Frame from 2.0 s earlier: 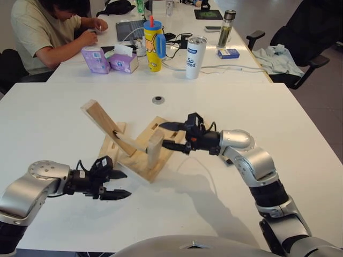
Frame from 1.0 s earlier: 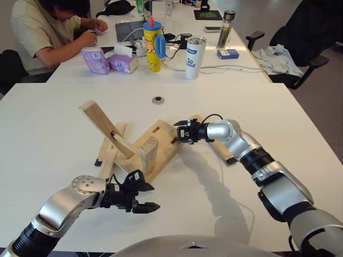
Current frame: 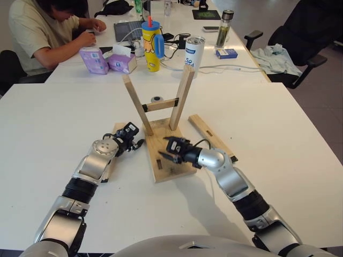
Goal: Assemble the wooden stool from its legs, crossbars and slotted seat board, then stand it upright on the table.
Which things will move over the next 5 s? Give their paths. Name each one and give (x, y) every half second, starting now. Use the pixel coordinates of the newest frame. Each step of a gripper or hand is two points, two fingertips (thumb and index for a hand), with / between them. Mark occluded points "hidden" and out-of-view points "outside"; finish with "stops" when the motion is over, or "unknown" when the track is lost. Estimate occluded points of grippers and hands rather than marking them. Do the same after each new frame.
short wooden crossbar with black ends: hidden (105, 149) (105, 149) (104, 149) (97, 119) (136, 82) (173, 87) (178, 100) (177, 103) (196, 111) (216, 118)
left gripper: (130, 134)/(144, 140) (84, 132)/(103, 133) (89, 149)/(105, 148) (95, 152)/(107, 153) (90, 123)/(101, 124) (124, 87)/(134, 93) (161, 90)/(169, 99) (169, 100)/(176, 110) (168, 102)/(176, 112) (162, 101)/(173, 112) (155, 100)/(171, 113)
right gripper: (163, 138)/(158, 152) (179, 128)/(169, 135) (177, 133)/(168, 139) (177, 133)/(167, 139) (186, 125)/(176, 130) (196, 98)/(189, 99) (198, 78)/(194, 76) (197, 75)/(193, 75) (196, 78)/(192, 79) (211, 89)/(207, 90) (226, 100)/(222, 101)

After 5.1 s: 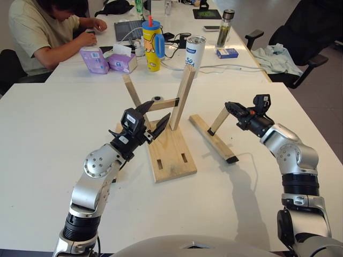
wooden seat board with two legs and crossbar attached: (166, 130) (166, 130) (166, 130) (166, 130) (166, 130) (166, 130) (166, 130) (166, 130) (164, 127) (163, 123) (162, 123)
short wooden crossbar with black ends: (220, 120) (216, 122) (214, 122) (214, 122) (214, 121) (213, 121) (213, 121) (212, 121) (212, 121) (223, 105) (242, 65)
slotted wooden leg: (213, 139) (213, 139) (213, 139) (213, 138) (212, 138) (212, 137) (212, 137) (212, 137) (210, 137) (213, 119) (207, 81)
left gripper: (154, 100)/(170, 113) (153, 99)/(170, 112) (152, 99)/(168, 111) (152, 98)/(168, 110) (151, 96)/(167, 108) (151, 95)/(167, 107) (148, 105)/(164, 117) (167, 142)/(177, 157) (170, 157)/(173, 174) (166, 139)/(171, 157) (158, 107)/(169, 122)
right gripper: (229, 102)/(225, 103) (223, 105)/(218, 107) (224, 89)/(216, 92) (225, 78)/(216, 81) (222, 79)/(213, 82) (219, 81)/(210, 84) (234, 109)/(223, 114) (229, 134)/(215, 142) (220, 138)/(209, 145) (224, 125)/(211, 129) (223, 101)/(211, 105)

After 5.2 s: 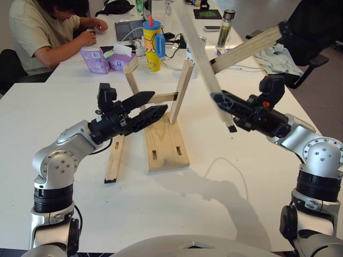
short wooden crossbar with black ends: (250, 48) (232, 77) (211, 100) (180, 100) (152, 97) (157, 115) (160, 125) (166, 132) (166, 138) (162, 138) (159, 140)
slotted wooden leg: (204, 64) (194, 101) (181, 129) (151, 123) (124, 114) (129, 127) (131, 132) (137, 133) (137, 136) (131, 136) (129, 137)
left gripper: (155, 93)/(168, 106) (163, 96)/(170, 106) (164, 98)/(167, 106) (138, 97)/(141, 103) (115, 92)/(119, 99) (125, 107)/(129, 116) (130, 114)/(133, 126) (140, 119)/(141, 132) (127, 133)/(133, 149) (100, 149)/(115, 159) (100, 162)/(118, 162)
right gripper: (221, 90)/(210, 94) (212, 116)/(205, 125) (203, 139)/(200, 152) (193, 146)/(190, 163) (180, 157)/(178, 177) (176, 152)/(173, 171) (176, 151)/(173, 170) (176, 152)/(173, 171) (173, 152)/(169, 170) (170, 152)/(163, 169) (167, 153)/(160, 170)
human hand on the left: (94, 35)/(96, 41) (82, 27)/(82, 28) (72, 21)/(70, 18) (71, 21)/(67, 18) (72, 21)/(67, 18) (72, 21)/(67, 19) (73, 22)/(70, 21) (77, 28)/(79, 25) (82, 32)/(85, 32) (88, 33)/(92, 36) (90, 34)/(93, 39)

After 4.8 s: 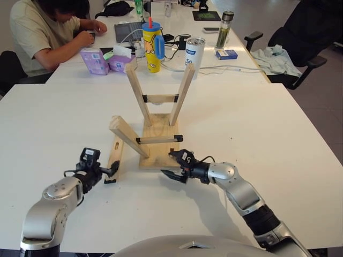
slotted wooden leg: (116, 153) (116, 152) (109, 143) (65, 53) hidden (224, 132) (223, 137) (222, 138) (213, 131) (198, 127) (189, 129)
left gripper: (99, 162)/(118, 161) (103, 163)/(118, 162) (100, 156)/(113, 154) (53, 60)/(76, 60) (128, 22)/(143, 29) (177, 131)/(189, 145) (187, 155)/(197, 171) (182, 157)/(191, 172) (170, 159)/(179, 173) (165, 163)/(173, 179) (165, 163)/(174, 179)
right gripper: (168, 153)/(161, 170) (166, 153)/(158, 170) (163, 153)/(155, 169) (169, 154)/(162, 171) (196, 154)/(188, 171) (250, 117)/(242, 124) (244, 114)/(247, 118) (230, 116)/(238, 120) (220, 112)/(221, 118) (202, 111)/(201, 120) (188, 115)/(189, 129)

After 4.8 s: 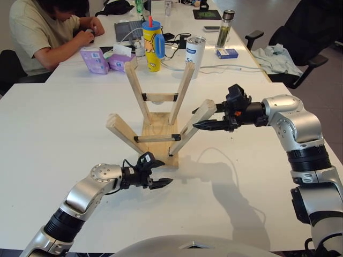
wooden seat board with two legs and crossbar attached: (160, 120) (157, 120) (155, 120) (154, 118) (153, 117) (152, 117) (159, 105) (167, 100) (168, 101) (167, 102) (173, 101)
short wooden crossbar with black ends: (158, 138) (155, 139) (153, 138) (150, 134) (147, 130) (145, 131) (150, 118) (157, 112) (156, 113) (156, 112) (169, 114)
slotted wooden leg: (126, 135) (124, 137) (122, 136) (119, 130) (118, 126) (118, 126) (125, 111) (133, 104) (133, 104) (133, 103) (144, 108)
slotted wooden leg: (192, 127) (185, 132) (181, 134) (178, 131) (174, 128) (171, 128) (175, 117) (181, 111) (179, 114) (180, 114) (195, 112)
left gripper: (165, 163)/(173, 179) (167, 163)/(176, 178) (168, 162)/(177, 177) (163, 145)/(176, 160) (132, 65)/(153, 87) (113, 40)/(143, 60) (53, 30)/(92, 41) (74, 69)/(103, 76) (93, 85)/(116, 90) (112, 98)/(128, 102) (125, 112)/(143, 116)
right gripper: (192, 112)/(192, 125) (183, 119)/(183, 134) (178, 122)/(178, 137) (175, 118)/(174, 132) (172, 116)/(169, 128) (168, 115)/(166, 128) (173, 105)/(169, 117) (181, 100)/(176, 112) (188, 108)/(183, 124) (204, 117)/(197, 132) (216, 100)/(203, 112)
human hand on the left: (90, 33)/(93, 37) (87, 35)/(91, 40) (87, 35)/(91, 40) (88, 34)/(92, 39) (89, 35)/(93, 40) (91, 41)/(95, 45) (95, 35)/(98, 41) (94, 34)/(97, 40) stops
human hand on the right: (94, 32)/(97, 35) (91, 34)/(94, 37) (91, 34)/(94, 37) (92, 33)/(95, 36) (93, 34)/(96, 37) (95, 34)/(99, 36) (98, 27)/(102, 29) stops

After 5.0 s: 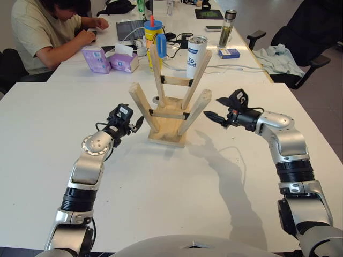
wooden seat board with two legs and crossbar attached: (173, 101) (175, 101) (175, 100) (174, 99) (174, 98) (176, 96) (174, 103) (175, 108) (177, 111) (178, 112) (183, 109)
short wooden crossbar with black ends: (169, 114) (176, 115) (175, 114) (175, 112) (169, 109) (155, 103) (138, 105) (136, 107) (137, 107) (138, 108) hidden
slotted wooden leg: (144, 108) (151, 110) (150, 109) (150, 108) (145, 103) (136, 92) (126, 91) (127, 92) (130, 93) (132, 93) (136, 91)
slotted wooden leg: (195, 112) (203, 110) (201, 109) (200, 108) (192, 107) (175, 105) (147, 114) (139, 118) (136, 120) (136, 121) (141, 106)
left gripper: (125, 112)/(143, 116) (128, 121)/(146, 125) (116, 120)/(136, 123) (108, 103)/(130, 105) (104, 97)/(126, 99) (112, 122)/(131, 125) (117, 127)/(133, 131) (114, 131)/(131, 135) (109, 136)/(128, 139) (117, 138)/(135, 143) (120, 137)/(138, 140)
right gripper: (216, 100)/(203, 112) (276, 0)/(249, 0) (233, 36)/(212, 36) (261, 37)/(237, 34) (238, 87)/(219, 88) (195, 83)/(183, 91) (156, 86)/(149, 103) (173, 104)/(168, 117) (204, 125)/(199, 130) (206, 129)/(202, 130) (211, 127)/(206, 128)
human hand on the left: (93, 33)/(96, 39) (92, 34)/(95, 39) (91, 34)/(95, 40) (90, 34)/(94, 39) (93, 35)/(97, 40) (100, 37)/(104, 43) (99, 39)/(103, 44) (98, 39)/(101, 44) (96, 38)/(100, 44) (96, 36)/(100, 42) (95, 34)/(98, 40)

